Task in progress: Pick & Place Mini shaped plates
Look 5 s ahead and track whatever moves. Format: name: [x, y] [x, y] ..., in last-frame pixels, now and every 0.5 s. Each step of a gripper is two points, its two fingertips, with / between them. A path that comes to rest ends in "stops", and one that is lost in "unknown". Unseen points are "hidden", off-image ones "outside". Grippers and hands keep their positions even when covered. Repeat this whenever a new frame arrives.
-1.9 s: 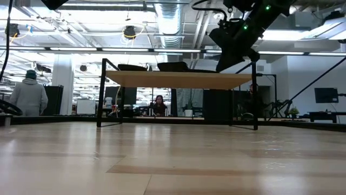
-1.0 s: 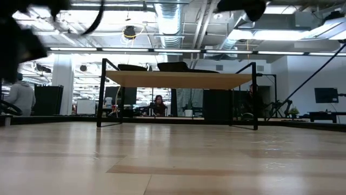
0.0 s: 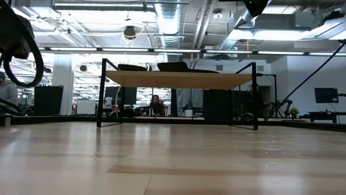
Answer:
dark mini plate: hidden hidden [6, 134] [116, 73] [202, 40] [209, 62] [207, 68] [205, 71] stops
robot's left gripper: outside outside outside [148, 43]/[148, 43] [211, 27]/[211, 27] [219, 54]/[219, 54] [214, 61]/[215, 61] [212, 61]/[214, 62] [241, 29]/[242, 24] outside outside
robot's right gripper: outside outside outside outside [274, 32]/[274, 32] [267, 42]/[267, 42] [268, 43]/[268, 43] [268, 43]/[268, 43] [268, 43]/[268, 43] [265, 37]/[265, 37] [263, 61]/[263, 61]

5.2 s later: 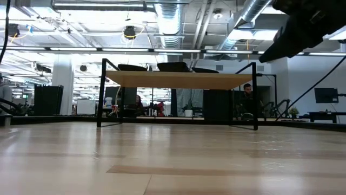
dark mini plate: hidden hidden hidden [5, 122] [79, 71] [190, 28] [205, 54] [205, 61] [206, 66] [207, 68] [208, 69]
robot's left gripper: outside outside outside outside [87, 66]/[87, 66] [199, 15]/[199, 15] [209, 48]/[209, 48] [209, 54]/[209, 54] [209, 53]/[210, 53] [210, 51]/[213, 50] outside
robot's right gripper: [261, 59]/[261, 59] [259, 56]/[259, 56] [257, 50]/[257, 50] [256, 50]/[256, 50] [256, 49]/[256, 49] [257, 49]/[257, 49] [258, 51]/[258, 51] [258, 51]/[258, 51] [258, 51]/[258, 51] [258, 51]/[258, 51] outside

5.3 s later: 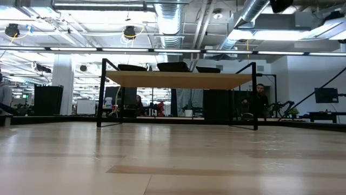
robot's left gripper: outside [88, 2]/[88, 1] [82, 17]/[82, 17] [88, 27]/[88, 26] [91, 34]/[91, 34] [93, 44]/[93, 44] [95, 51]/[95, 51] [95, 51]/[95, 51] [95, 51]/[95, 51] [94, 50]/[94, 49] [84, 31]/[83, 31]
robot's right gripper: outside outside [296, 11]/[295, 11] [277, 41]/[277, 41] [272, 46]/[272, 46] stops

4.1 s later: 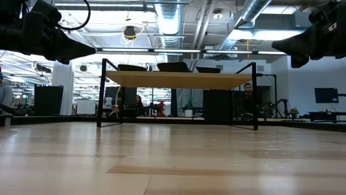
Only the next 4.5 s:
robot's left gripper: [95, 51]/[95, 51] [95, 46]/[95, 46] [82, 35]/[81, 35] [85, 43]/[85, 43] stops

